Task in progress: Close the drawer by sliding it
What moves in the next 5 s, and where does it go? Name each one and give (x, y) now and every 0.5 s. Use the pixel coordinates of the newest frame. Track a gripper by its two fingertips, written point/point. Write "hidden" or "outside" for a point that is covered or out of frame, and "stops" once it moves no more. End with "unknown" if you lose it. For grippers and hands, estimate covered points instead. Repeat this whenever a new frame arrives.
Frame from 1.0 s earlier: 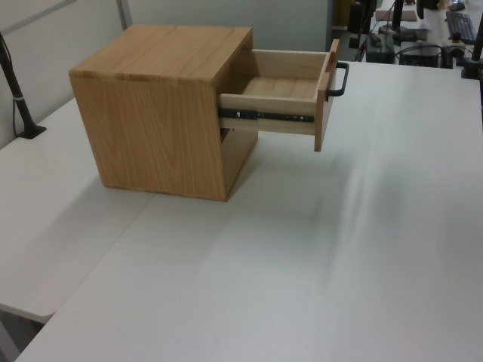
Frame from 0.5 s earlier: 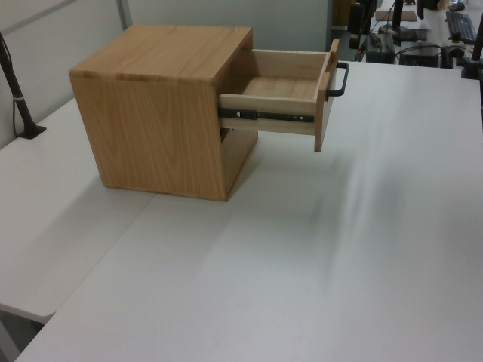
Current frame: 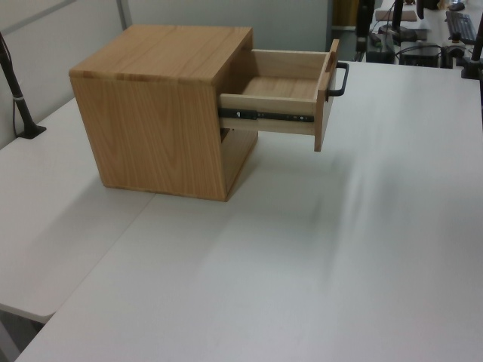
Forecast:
wooden drawer with black handle: (278, 94) (278, 94) (278, 94) (259, 91) (225, 89) (197, 87) (193, 86) stops
gripper: (365, 36)/(360, 51) (368, 55)/(373, 68) (362, 84)/(362, 84) (330, 85)/(330, 85) (292, 81)/(291, 81) (262, 71)/(261, 71) (257, 72)/(257, 72) (301, 71)/(301, 71) (354, 56)/(354, 56) (355, 57)/(354, 58) (361, 44)/(355, 55)

